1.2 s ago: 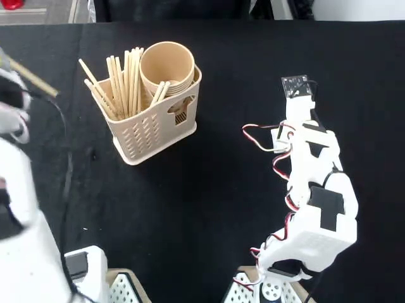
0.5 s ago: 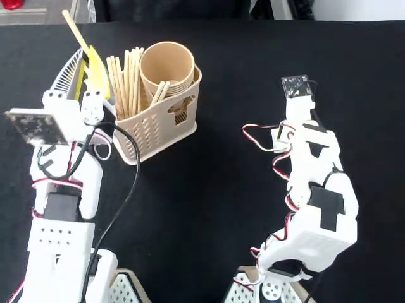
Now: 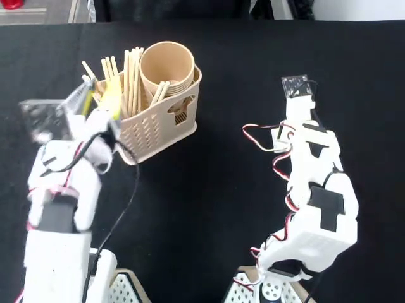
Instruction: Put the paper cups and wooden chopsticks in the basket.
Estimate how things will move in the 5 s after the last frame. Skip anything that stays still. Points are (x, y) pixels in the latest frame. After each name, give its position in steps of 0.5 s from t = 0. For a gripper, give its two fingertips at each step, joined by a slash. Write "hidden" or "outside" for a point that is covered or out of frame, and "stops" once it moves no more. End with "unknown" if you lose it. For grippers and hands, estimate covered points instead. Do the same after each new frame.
left gripper: (93, 78)/(116, 74) (52, 115)/(56, 114) (63, 150)/(68, 149) (74, 185)/(79, 184) (84, 210)/(89, 208) stops
right gripper: (286, 138)/(292, 137) (277, 156)/(283, 155) (276, 177)/(282, 177) (275, 199)/(281, 198) (276, 213)/(282, 213) stops

